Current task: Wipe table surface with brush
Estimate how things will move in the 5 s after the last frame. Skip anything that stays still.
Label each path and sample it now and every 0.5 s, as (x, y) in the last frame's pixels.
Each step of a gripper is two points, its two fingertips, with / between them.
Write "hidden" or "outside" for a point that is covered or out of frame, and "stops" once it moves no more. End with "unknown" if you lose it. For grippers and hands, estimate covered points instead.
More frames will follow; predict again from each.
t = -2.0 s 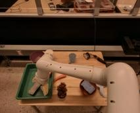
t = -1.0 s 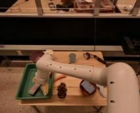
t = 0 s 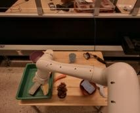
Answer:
robot's right gripper: (36, 81)/(46, 93) (48, 75)/(55, 88) (66, 72)/(71, 88) (82, 73)/(85, 91) (84, 73)/(87, 91) (94, 69)/(93, 87) (112, 67)/(110, 83) (119, 67)/(116, 82) (118, 67)/(116, 82) (118, 66)/(116, 82) (113, 55)/(109, 69)

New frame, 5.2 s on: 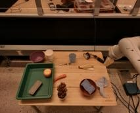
robot's right gripper: (109, 51)/(106, 65) (104, 46)/(99, 58) (103, 46)/(98, 58) (102, 46)/(96, 57) (103, 47)/(97, 57) (103, 52)/(98, 62) (103, 53)/(97, 62) (102, 54)/(97, 63) (102, 56)/(96, 64) (101, 57)/(97, 63) (99, 59)/(98, 60)

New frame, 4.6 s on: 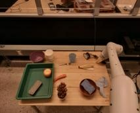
black-handled dish brush: (94, 58) (93, 58) (93, 56) (93, 54) (93, 52) (93, 53) (95, 56) (97, 57) (97, 56) (94, 55) (93, 56)
robot's right gripper: (101, 57)/(97, 63) (99, 59)/(98, 60) (98, 58)/(98, 59) (99, 53)/(99, 53) (99, 50)/(99, 51) (99, 52)/(99, 53) (100, 55)/(100, 56) (103, 57)/(102, 57) (103, 56)/(102, 56) (99, 54)/(99, 54) (97, 55)/(97, 55)

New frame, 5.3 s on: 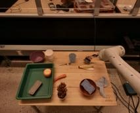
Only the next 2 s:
black-handled dish brush: (93, 58) (98, 58) (99, 56) (95, 54) (94, 56)
robot's right gripper: (98, 57)/(98, 57) (104, 58)/(103, 58) (106, 56)/(105, 57) (100, 53)/(100, 54) (99, 55)/(99, 56)

